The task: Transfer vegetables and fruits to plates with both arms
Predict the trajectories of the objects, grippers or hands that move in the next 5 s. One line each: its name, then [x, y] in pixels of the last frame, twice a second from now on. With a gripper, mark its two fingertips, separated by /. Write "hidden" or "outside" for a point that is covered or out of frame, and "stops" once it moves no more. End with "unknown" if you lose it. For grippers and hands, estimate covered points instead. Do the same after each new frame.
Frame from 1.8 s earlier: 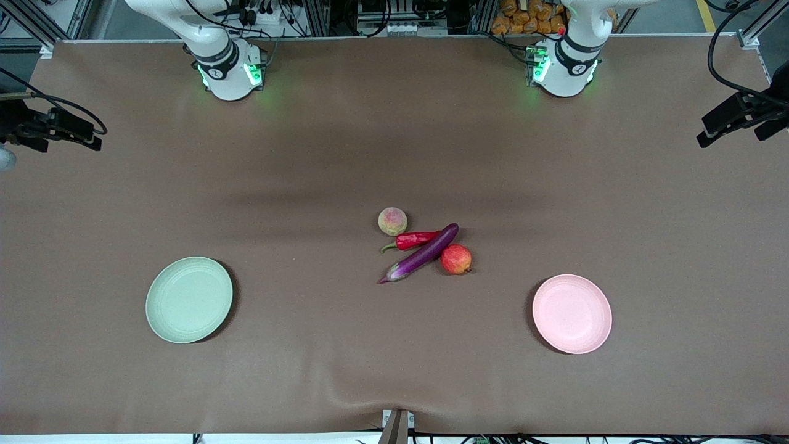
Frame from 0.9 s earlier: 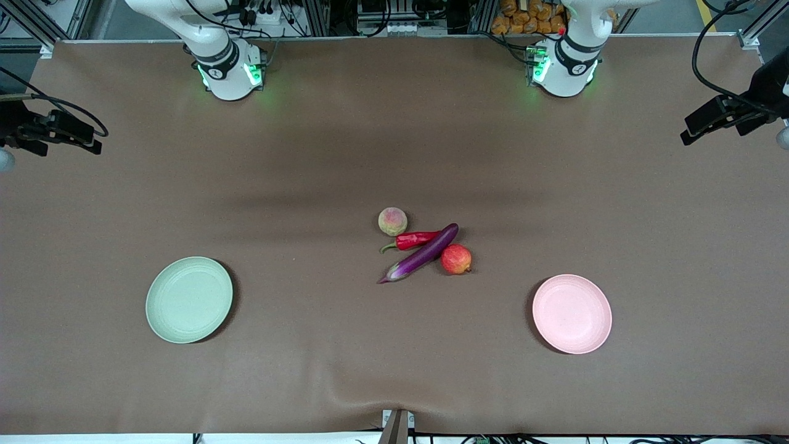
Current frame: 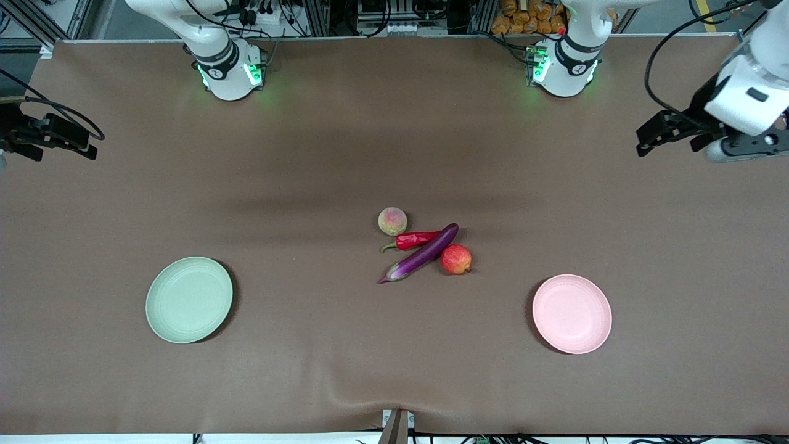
robot's left gripper: [638, 154]/[687, 149] [578, 176]/[625, 177] [503, 210]/[545, 218] [440, 229]/[475, 244] [426, 237]/[456, 257] [428, 237]/[448, 262] [425, 232]/[442, 258] [429, 242]/[439, 257] [431, 245]/[437, 255] stops
robot's right gripper: [45, 157]/[95, 155] [42, 152]/[92, 152] [42, 143]/[90, 143] [73, 136]/[120, 132] [94, 125]/[140, 120] [126, 139]/[167, 141] [163, 168]/[197, 178] [193, 194]/[218, 211] [215, 229]/[231, 252] [235, 264]/[248, 289] [263, 272]/[278, 295]

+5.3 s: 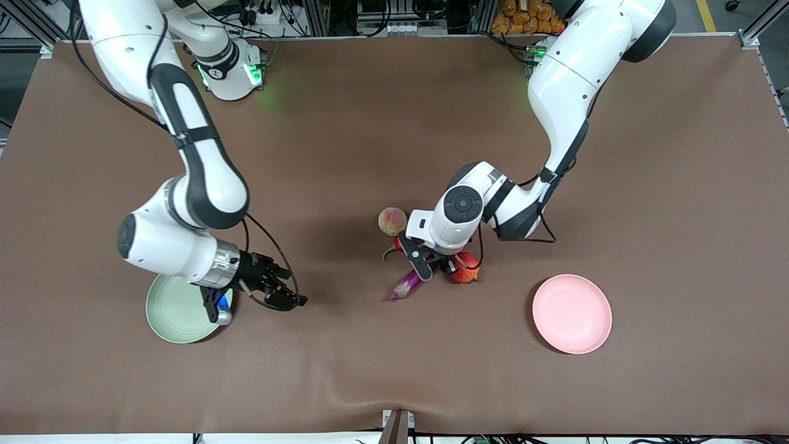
purple eggplant: [424, 269] [471, 283] [519, 298] [559, 310] [576, 315] stops
red pomegranate: [464, 268] [463, 267] [462, 266] [461, 265] [461, 265] [461, 265] [463, 265] [455, 272] [431, 292] [327, 294] [247, 290]
robot's left gripper: [432, 255]/[437, 263] [434, 256]/[439, 263] [497, 267]/[504, 275] [584, 289]/[591, 297] [585, 298]/[592, 305] [580, 293]/[600, 314] [561, 287]/[591, 309] [540, 276]/[571, 295] [504, 264]/[535, 282] [467, 239]/[495, 261] [434, 229]/[456, 254]
robot's right gripper: [290, 276]/[304, 301] [330, 266]/[341, 295] [354, 254]/[356, 288] [425, 252]/[424, 285] [452, 247]/[448, 279] [454, 247]/[450, 277] [458, 246]/[454, 275] [459, 255]/[456, 277] [428, 276]/[424, 306] [315, 277]/[320, 308] [222, 281]/[240, 303]

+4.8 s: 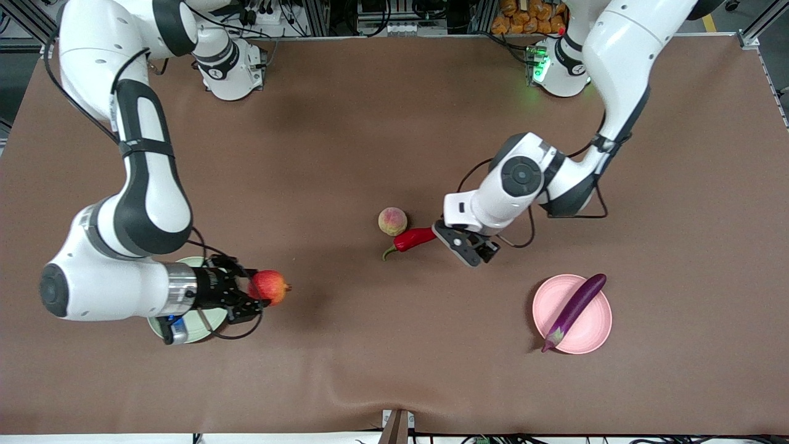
red pomegranate: [269, 287] [221, 293] [210, 297] [196, 302] [176, 319] [174, 322] stops
red chili pepper: [415, 238] [414, 238] [413, 238] [412, 240] [440, 256] [497, 273] [554, 290] [570, 298] [560, 301] stops
pink-green peach: [392, 221] [392, 221] [392, 221] [392, 221] [392, 221] [393, 221] [393, 222] [393, 224] [385, 231] [318, 267] [247, 276]
robot's left gripper: [447, 230]/[472, 255] [423, 223]/[443, 248] [417, 218]/[435, 243] [417, 225]/[427, 239] [447, 243]/[454, 250] [551, 267]/[562, 272] [578, 270]/[588, 274] [572, 275]/[582, 281] [566, 281]/[574, 288] [562, 283]/[569, 290] [560, 280]/[581, 299]
robot's right gripper: [254, 275]/[266, 301] [204, 284]/[225, 302] [199, 289]/[222, 303] [177, 294]/[201, 303] [189, 278]/[219, 291] [304, 235]/[328, 258] [389, 189]/[412, 212] [383, 210]/[407, 229] [381, 218]/[401, 233] [301, 269]/[323, 285] [174, 307]/[202, 319]

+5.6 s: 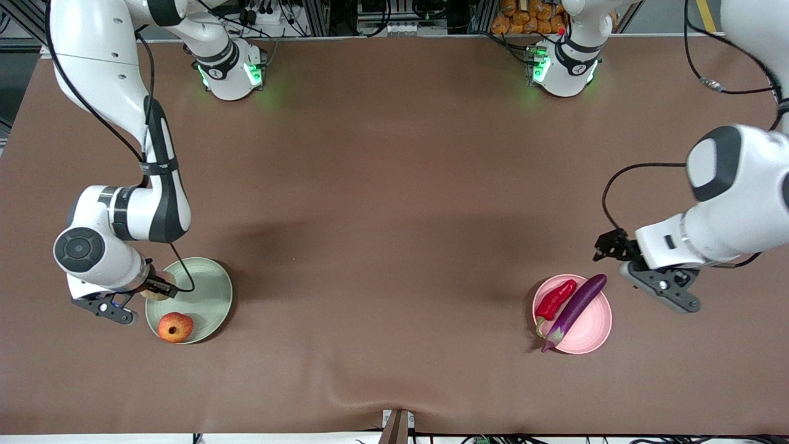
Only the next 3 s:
pink-green peach: [157, 287] [172, 288] stops
robot's left gripper: [598, 258]/[636, 282] [620, 222]/[667, 233] [654, 186]/[709, 189] [686, 162]/[744, 162] [689, 139]/[745, 136] [694, 135]/[750, 131] [694, 125]/[752, 124]
robot's right gripper: [140, 279]/[168, 291] [151, 276]/[183, 289] [134, 256]/[172, 260] [89, 207]/[129, 206] [54, 158]/[99, 155] [47, 147]/[94, 142] [31, 131]/[82, 128]

